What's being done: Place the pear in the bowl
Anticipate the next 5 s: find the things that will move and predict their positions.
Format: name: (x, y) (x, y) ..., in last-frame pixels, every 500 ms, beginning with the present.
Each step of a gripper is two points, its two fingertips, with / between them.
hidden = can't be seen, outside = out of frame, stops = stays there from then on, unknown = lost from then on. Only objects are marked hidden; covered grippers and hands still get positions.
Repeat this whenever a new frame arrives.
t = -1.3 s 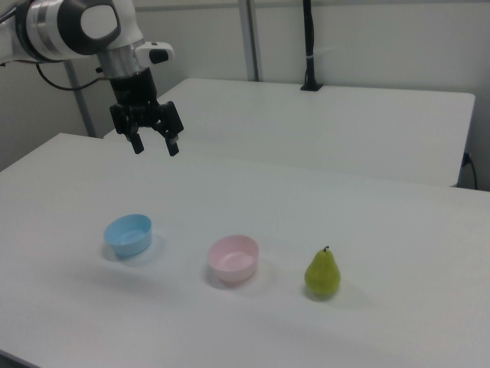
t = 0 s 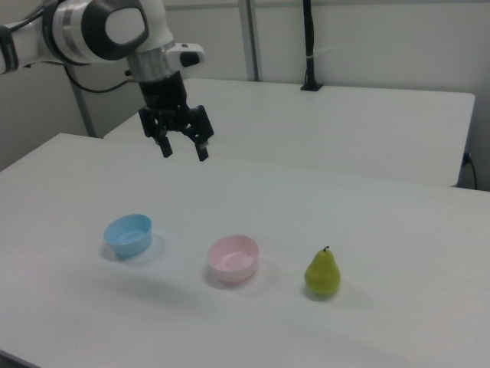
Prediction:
green pear: (322, 274) (322, 274) (322, 274) (323, 274) (324, 274) (325, 274) (296, 260) (266, 245) (240, 234) (235, 242) (231, 251)
gripper: (204, 159)/(171, 156) (239, 177)/(203, 174) (294, 217)/(256, 211) (324, 251)/(285, 243) (339, 270)/(301, 262) (338, 278)/(312, 272) (336, 276)/(310, 270) (301, 257)/(275, 253) (247, 236)/(225, 232) (239, 241)/(218, 237) (245, 251)/(221, 246)

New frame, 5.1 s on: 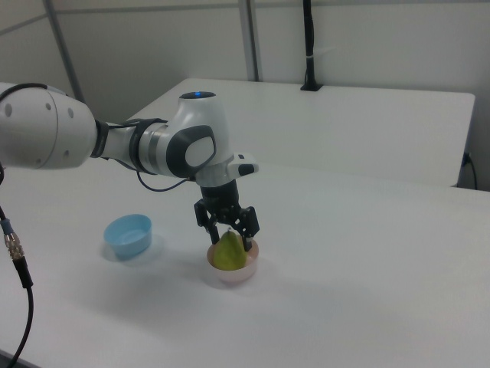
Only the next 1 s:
gripper: (248, 249)/(218, 243) (239, 224)/(207, 218) (185, 166)/(155, 164)

